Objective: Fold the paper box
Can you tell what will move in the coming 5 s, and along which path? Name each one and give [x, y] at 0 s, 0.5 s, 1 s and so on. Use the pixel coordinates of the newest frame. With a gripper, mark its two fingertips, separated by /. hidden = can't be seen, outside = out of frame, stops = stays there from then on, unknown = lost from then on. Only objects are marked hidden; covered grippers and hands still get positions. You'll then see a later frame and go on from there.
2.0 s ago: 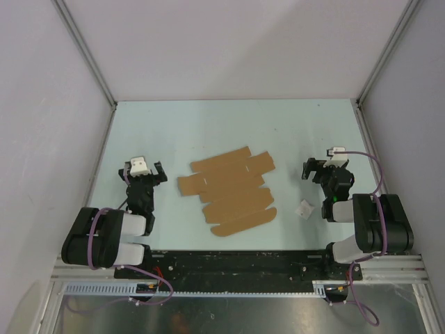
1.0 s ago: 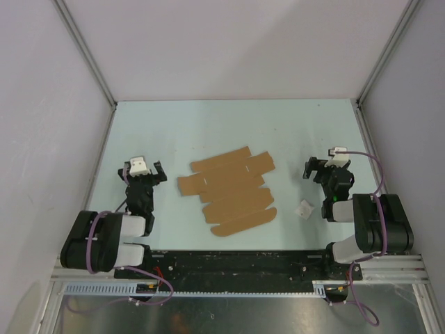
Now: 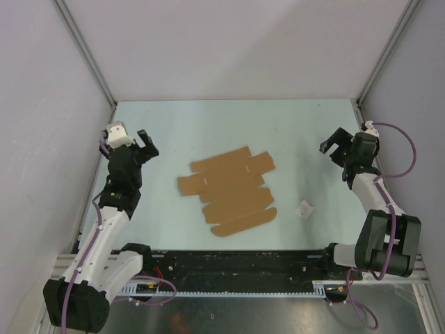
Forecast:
robot's left gripper: [124, 146]/[148, 137] [146, 155]/[168, 148] [172, 163]/[191, 159] [174, 174]/[193, 170] [176, 175]/[194, 172] [176, 177]/[194, 173] [176, 178]/[194, 175] [175, 179]/[194, 175] [175, 179]/[193, 175] [176, 181]/[194, 177] [193, 189]/[209, 189]
robot's right gripper: [322, 145]/[340, 157] [286, 135]/[304, 138] [250, 136]/[265, 134] [243, 142]/[256, 140] [242, 150]/[253, 149] [240, 153]/[248, 152] [243, 154]/[245, 154] [255, 152]/[255, 152] [269, 164]/[269, 164] [273, 162]/[287, 172] [266, 149]/[280, 152]

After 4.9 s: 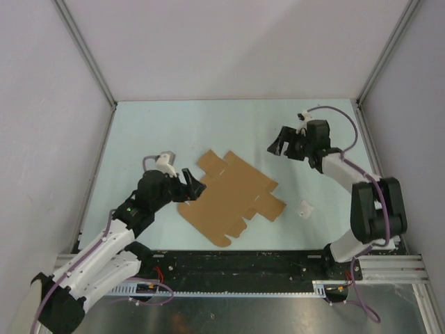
robot's left gripper: [188, 186]/[204, 185] [202, 208]/[206, 208] [205, 210]/[205, 210] [205, 214]/[205, 214] [208, 213]/[208, 213] stops
robot's right gripper: [269, 150]/[284, 153] [256, 156]/[270, 157] [271, 174]/[287, 178] [269, 178]/[282, 184] [263, 176]/[275, 183] [259, 168]/[267, 175] [250, 171]/[258, 173] [248, 173]/[254, 172] [248, 170]/[253, 169] [246, 169]/[249, 169] [248, 171]/[248, 171]

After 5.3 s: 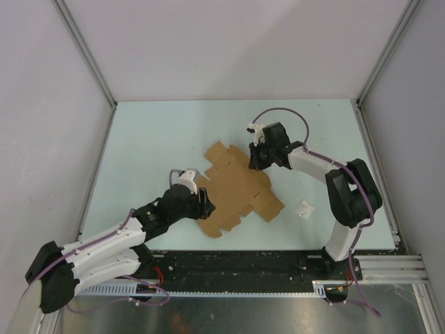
brown cardboard box blank: [232, 189] [231, 191] [237, 195] [243, 200] [243, 203] [243, 205] [245, 205] [243, 202] stops
robot's left gripper: [202, 205]/[214, 206] [183, 180]/[205, 180] [164, 159]/[185, 157] [159, 154]/[172, 152] [177, 161]/[187, 161] [191, 177]/[198, 177] [192, 188]/[199, 188] [199, 204]/[199, 204] [197, 194]/[197, 194] [203, 184]/[203, 184] [208, 185]/[208, 185]
robot's right gripper: [250, 167]/[250, 167] [245, 165]/[245, 165] [250, 163]/[250, 163] [252, 169]/[252, 169] [249, 171]/[249, 171] [247, 173]/[247, 173] [248, 172]/[248, 172] [249, 168]/[249, 168] [247, 171]/[247, 171] [246, 174]/[246, 174] [245, 175]/[245, 175]

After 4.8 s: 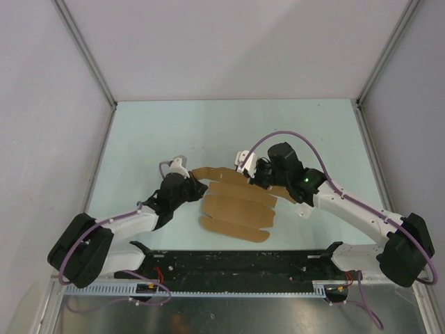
brown cardboard box blank: [241, 202] [240, 203] [241, 206] [243, 208] [245, 210] stops
robot's left gripper: [207, 186]/[207, 186] [213, 185]/[213, 185] [219, 191]/[219, 191] [222, 192]/[222, 192] [221, 195]/[221, 195] [211, 189]/[211, 189] [208, 175]/[208, 175] [211, 178]/[211, 178] [217, 179]/[217, 179] [221, 183]/[221, 183] [223, 187]/[223, 187]
robot's right gripper: [246, 175]/[246, 175] [244, 176]/[244, 176] [244, 178]/[244, 178] [245, 182]/[245, 182] [246, 184]/[246, 184] stops

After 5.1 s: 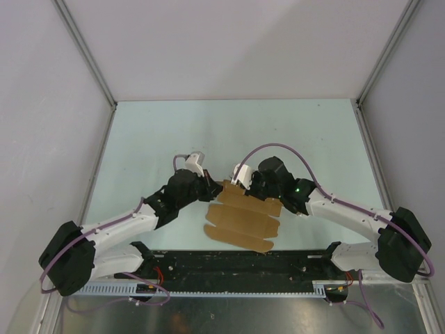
brown cardboard box blank: [245, 214] [245, 213] [244, 212] [244, 211] [244, 211] [241, 211] [237, 211] [234, 210] [233, 212] stops
robot's left gripper: [223, 187]/[223, 187] [222, 189]/[222, 189] [219, 188]/[219, 188] [207, 181]/[207, 181] [185, 174]/[185, 174] [188, 178]/[188, 178] [182, 182]/[190, 180] [156, 171]/[174, 166] [138, 175]/[159, 170] [136, 171]/[159, 167] [132, 163]/[156, 156]
robot's right gripper: [247, 187]/[247, 187] [247, 185]/[247, 185] [249, 184]/[249, 184] [250, 182]/[250, 182] [252, 181]/[252, 181] [248, 184]/[248, 184] [243, 181]/[243, 181] [242, 181]/[242, 181] [239, 184]/[239, 184] stops

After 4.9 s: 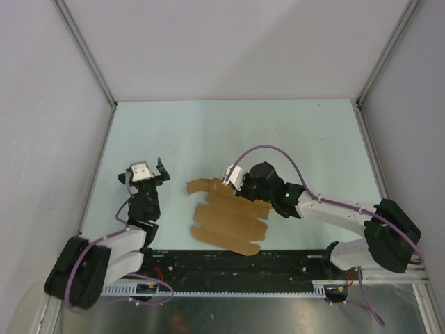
brown cardboard box blank: [233, 215] [238, 212] [242, 207] [244, 206] [245, 205] [245, 206] [247, 208] [249, 210] stops
robot's left gripper: [133, 163]/[157, 158] [140, 160]/[163, 153] [162, 154]/[183, 150] [174, 155]/[192, 153] [188, 161]/[204, 161] [195, 176]/[212, 176] [201, 178]/[217, 181] [203, 183]/[219, 187] [209, 187]/[224, 193] [211, 189]/[227, 196] [212, 187]/[227, 198]
robot's right gripper: [237, 186]/[237, 186] [243, 183]/[243, 183] [248, 178]/[248, 178] [248, 176]/[248, 176] [248, 176]/[248, 176] [247, 176]/[247, 176] [249, 178]/[249, 178] [252, 180]/[252, 180] [251, 179]/[251, 179] [252, 182]/[252, 182] [251, 183]/[251, 183]

